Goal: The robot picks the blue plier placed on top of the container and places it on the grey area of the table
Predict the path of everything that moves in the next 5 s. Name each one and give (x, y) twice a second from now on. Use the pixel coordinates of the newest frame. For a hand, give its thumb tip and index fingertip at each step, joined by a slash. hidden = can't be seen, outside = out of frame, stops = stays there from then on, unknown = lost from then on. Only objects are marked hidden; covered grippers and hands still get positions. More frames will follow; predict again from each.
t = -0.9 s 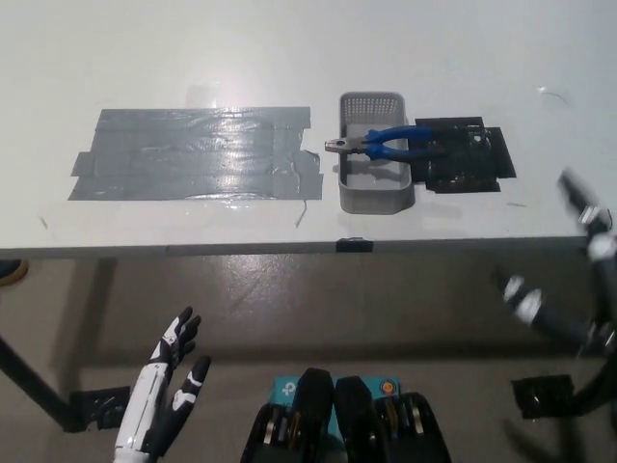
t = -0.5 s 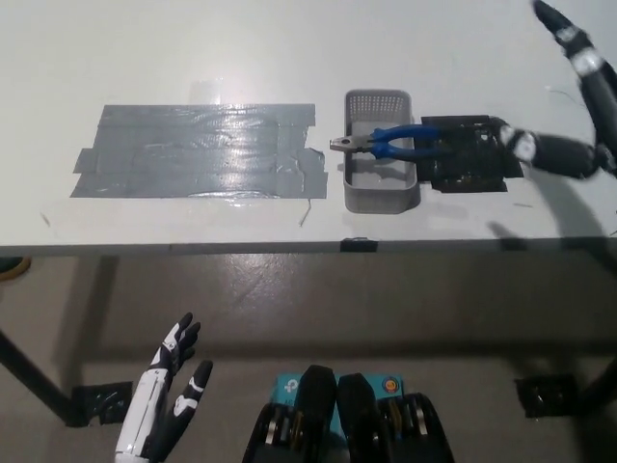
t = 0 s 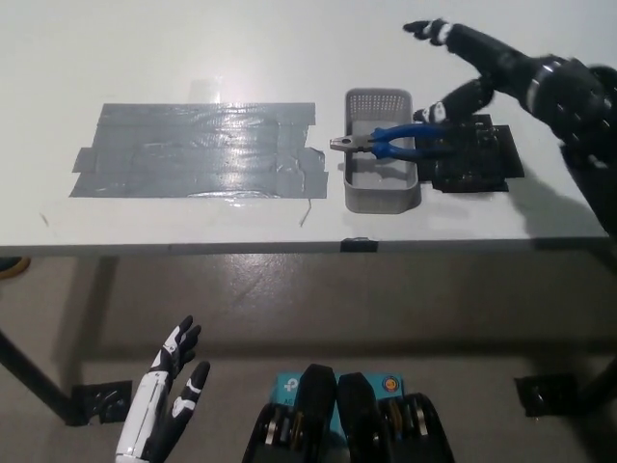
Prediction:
blue-handled pliers: (393, 142) (393, 142) (393, 142) (393, 142) (390, 141) (392, 142) (392, 145) (391, 140) (379, 89) (325, 57) (232, 134)
left robot hand: (205, 363)/(190, 316) (214, 367)/(195, 318) (215, 368)/(196, 319) (212, 367)/(195, 318) (203, 365)/(193, 317) (187, 364)/(190, 316) (183, 368)/(187, 319) (178, 372)/(185, 323) (173, 377)/(182, 329) (174, 377)/(181, 327) (191, 382)/(189, 329)
right robot hand: (414, 117)/(404, 27) (395, 149)/(383, 79) (389, 165)/(375, 103) (389, 172)/(371, 111) (390, 174)/(364, 114) (390, 175)/(367, 117) (386, 177)/(371, 123) (382, 171)/(373, 118) (368, 119)/(360, 64) (321, 90)/(304, 29) (233, 163)/(209, 108)

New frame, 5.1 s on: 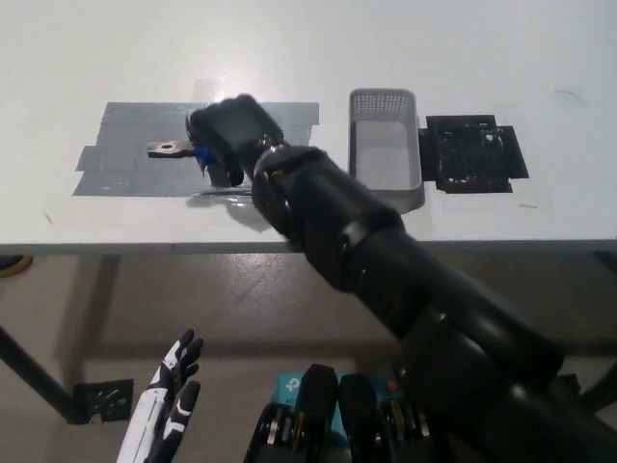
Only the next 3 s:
blue-handled pliers: (211, 154) (270, 191) (278, 196) stops
left robot hand: (195, 383)/(191, 330) (196, 380)/(202, 328) (202, 375)/(208, 323) (209, 342)/(212, 290) (209, 308)/(214, 258) (202, 297)/(207, 252) (180, 356)/(186, 312)
right robot hand: (214, 182)/(188, 128) (249, 198)/(214, 126) (249, 139)/(236, 39) outside (420, 41)/(516, 0) (478, 246)/(554, 120) (428, 366)/(488, 262)

